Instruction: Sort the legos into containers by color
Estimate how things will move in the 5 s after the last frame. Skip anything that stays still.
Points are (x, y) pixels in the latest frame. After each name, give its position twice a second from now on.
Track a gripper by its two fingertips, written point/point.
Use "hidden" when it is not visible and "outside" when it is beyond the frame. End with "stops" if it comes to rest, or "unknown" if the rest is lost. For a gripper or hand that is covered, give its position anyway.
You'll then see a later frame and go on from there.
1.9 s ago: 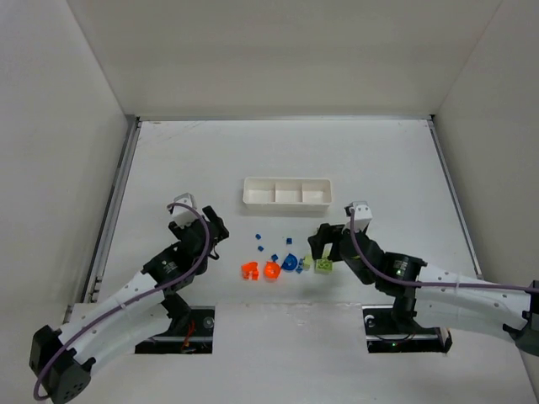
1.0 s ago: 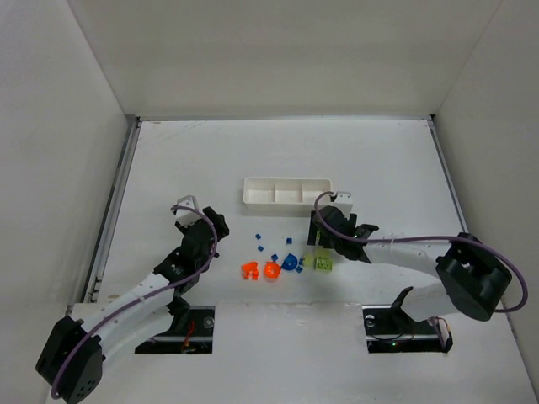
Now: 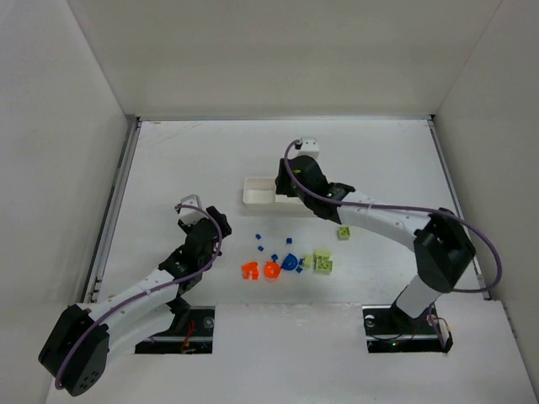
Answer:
lime green square brick: (344, 233) (344, 233) (344, 233) (344, 233) hidden hidden hidden (282, 199) stops
robot's left gripper: (207, 220)/(223, 214) (208, 220)/(224, 215) (208, 220)/(224, 214) (211, 221)/(227, 216) (211, 219)/(227, 214) (210, 217)/(226, 212) (224, 223)/(237, 221) (269, 239)/(282, 243) (302, 249)/(315, 257) (306, 255)/(317, 262) (305, 256)/(312, 260)
robot's right gripper: (278, 180)/(292, 180) (275, 180)/(291, 180) (284, 188)/(304, 188) (339, 218)/(361, 224) (335, 228)/(353, 232) (335, 230)/(344, 231) (305, 198)/(314, 199) (282, 191)/(299, 191) (317, 200)/(327, 201) (322, 202)/(335, 204) (323, 204)/(335, 207)

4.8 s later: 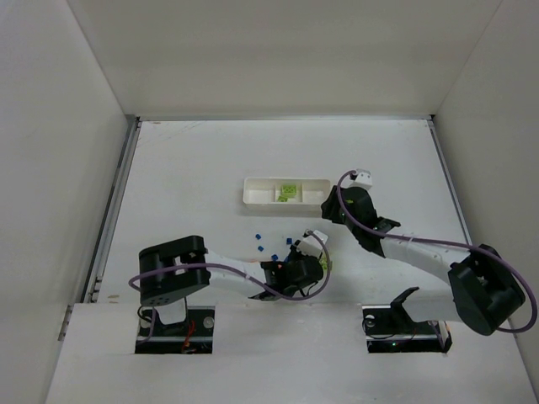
lime green brick: (322, 255) (322, 255) (322, 255) hidden hidden hidden (285, 194) stops
robot's left gripper: (305, 256)/(312, 260) (299, 224)/(307, 226) (282, 190)/(289, 190) (279, 189)/(293, 189) (269, 207)/(283, 208) (269, 237)/(285, 241) (262, 245)/(279, 250) (286, 258)/(308, 268) (312, 260)/(336, 274) (317, 265)/(329, 272) (312, 246)/(327, 252)
robot's right gripper: (323, 205)/(335, 207) (328, 207)/(347, 212) (315, 233)/(338, 235) (311, 250)/(334, 250) (315, 249)/(330, 250) (302, 197)/(317, 198) (281, 180)/(297, 180) (294, 178)/(314, 179) (327, 188)/(350, 193) (336, 182)/(357, 190) (336, 183)/(356, 191)

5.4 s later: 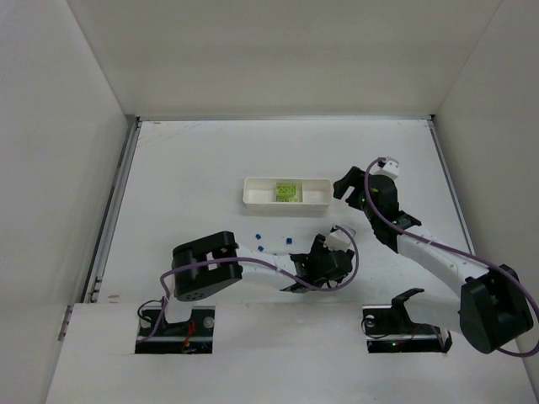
robot's left gripper: (326, 255)/(342, 264) (318, 244)/(333, 251) (283, 192)/(299, 194) (285, 193)/(300, 195) (281, 189)/(300, 191) (254, 212)/(261, 213) (235, 256)/(250, 256) (237, 261)/(252, 261) (240, 264)/(254, 264) (242, 264)/(256, 265) (245, 267)/(257, 269)
robot's right gripper: (336, 183)/(357, 191) (336, 185)/(357, 193) (341, 184)/(359, 191) (341, 184)/(359, 192) (340, 183)/(360, 192) (320, 202)/(323, 202) (281, 259)/(290, 255) (277, 272)/(287, 269) (277, 269)/(282, 268) (276, 263)/(277, 263) (276, 252)/(283, 251)

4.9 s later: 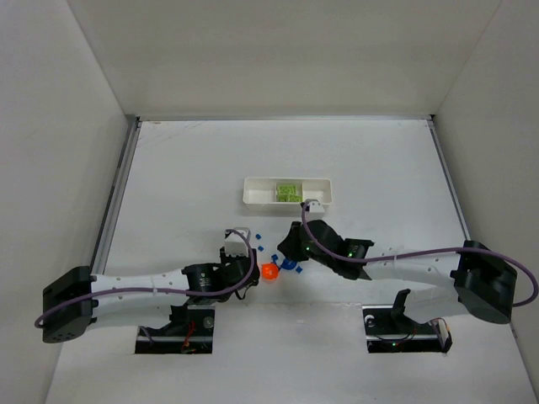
round orange piece: (269, 271) (271, 265) (272, 256) (286, 230) (319, 196) (311, 193) (310, 194) hidden (310, 194) stops
robot's left gripper: (244, 266)/(257, 268) (245, 266)/(255, 268) (247, 265)/(252, 266) (246, 262)/(249, 263) (245, 259)/(248, 259) (247, 246)/(250, 246) (301, 199)/(303, 199) (324, 184)/(327, 185) (301, 191)/(307, 192) (244, 252)/(249, 252) (222, 259)/(228, 257)
robot's right gripper: (278, 247)/(280, 247) (275, 267)/(281, 266) (274, 265)/(274, 265) (299, 215)/(300, 215) (329, 188)/(331, 189) (330, 181)/(340, 185) (346, 206)/(349, 207) (347, 204)/(350, 205) (340, 208)/(343, 209) (279, 258)/(282, 257) (254, 273)/(261, 267)

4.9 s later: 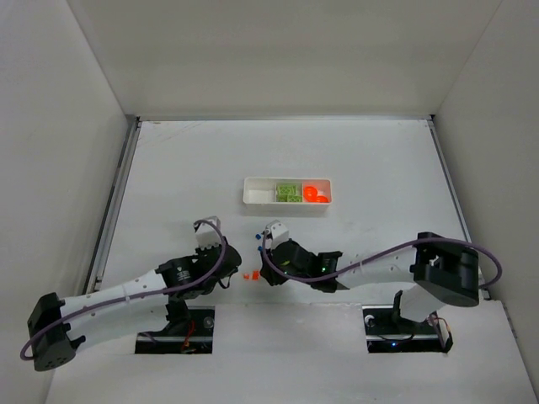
robot's left gripper: (228, 258)/(234, 257) (220, 260)/(226, 257) (222, 266)/(232, 262) (225, 270)/(238, 266) (235, 274)/(248, 273) (237, 274)/(249, 274) (237, 273)/(250, 273) (238, 264)/(248, 264) (245, 260)/(250, 260) (290, 206)/(296, 206) (314, 190)/(321, 190)
robot's right gripper: (261, 271)/(267, 267) (251, 274)/(258, 269) (251, 274)/(257, 269) (254, 269)/(258, 267) (264, 239)/(267, 237) (320, 186)/(323, 186) (314, 192)/(328, 193) (301, 197)/(315, 197) (307, 206)/(320, 206) (346, 212)/(349, 213) (347, 218)/(350, 220)

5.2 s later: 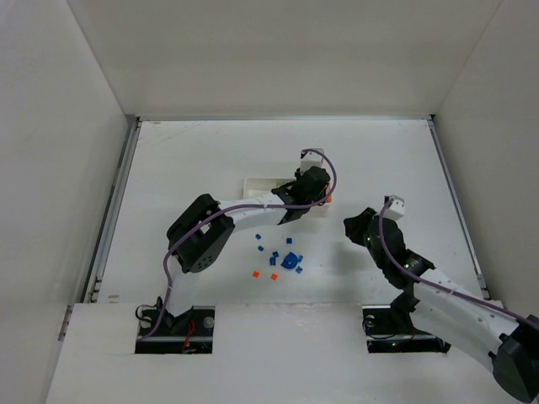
large curved blue piece: (289, 262) (289, 262) (288, 261) (287, 260) (286, 259) (286, 259) (285, 258) (283, 258) (283, 255) (282, 251) (269, 205)
robot's left gripper: (314, 189)/(322, 190) (296, 194)/(306, 195) (262, 236)/(267, 237) (251, 246)/(261, 247) (253, 246)/(264, 246) (254, 248)/(265, 249) (251, 243)/(263, 243) (250, 242)/(261, 242) (246, 241)/(257, 241) (243, 239)/(254, 239) (235, 244)/(247, 243)
robot's right gripper: (345, 219)/(349, 221) (303, 250)/(312, 249) (296, 261)/(303, 261) (294, 257)/(295, 258) (292, 247)/(294, 247) (282, 250)/(297, 251) (277, 257)/(293, 256) (278, 255)/(290, 253) (280, 256)/(290, 254) (281, 242)/(291, 241) (264, 191)/(274, 190)

